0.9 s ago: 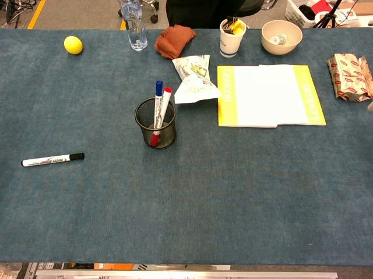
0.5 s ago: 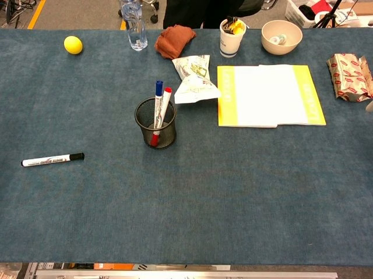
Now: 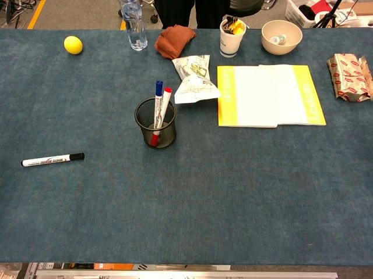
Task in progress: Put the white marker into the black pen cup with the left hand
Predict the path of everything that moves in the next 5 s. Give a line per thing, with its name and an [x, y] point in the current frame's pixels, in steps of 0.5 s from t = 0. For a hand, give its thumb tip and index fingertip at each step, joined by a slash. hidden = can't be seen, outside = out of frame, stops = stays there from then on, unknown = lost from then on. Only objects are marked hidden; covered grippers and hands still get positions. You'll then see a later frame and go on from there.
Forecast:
white marker with black cap: [53, 160] [53, 160] [53, 160] [53, 160] [53, 160] [53, 160] [53, 160] [53, 160] [53, 161] [52, 162] [58, 151]
left robot hand: outside [1, 152]/[4, 134] [34, 158]/[34, 137] [43, 164]/[44, 145] [55, 168]/[59, 148] [62, 165]/[64, 148] [63, 165]/[64, 150] [63, 164]/[62, 151] [61, 165]/[57, 156] [61, 166]/[56, 158] [68, 155]/[63, 147]

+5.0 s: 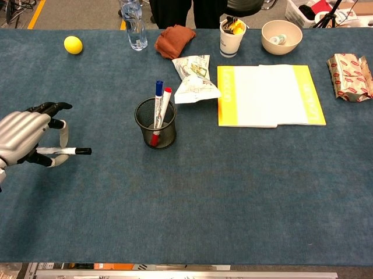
white marker with black cap: [58, 151] [88, 114] [136, 112] [156, 106] [169, 102] [167, 106] [164, 118] [163, 123] stops
left robot hand: [68, 155]/[63, 147] [99, 118]/[91, 108] [142, 116]/[134, 106] [162, 111]/[154, 101] [175, 107]/[166, 98] [173, 107]/[166, 95] [166, 111]/[165, 83] [135, 112]/[140, 79] outside outside outside

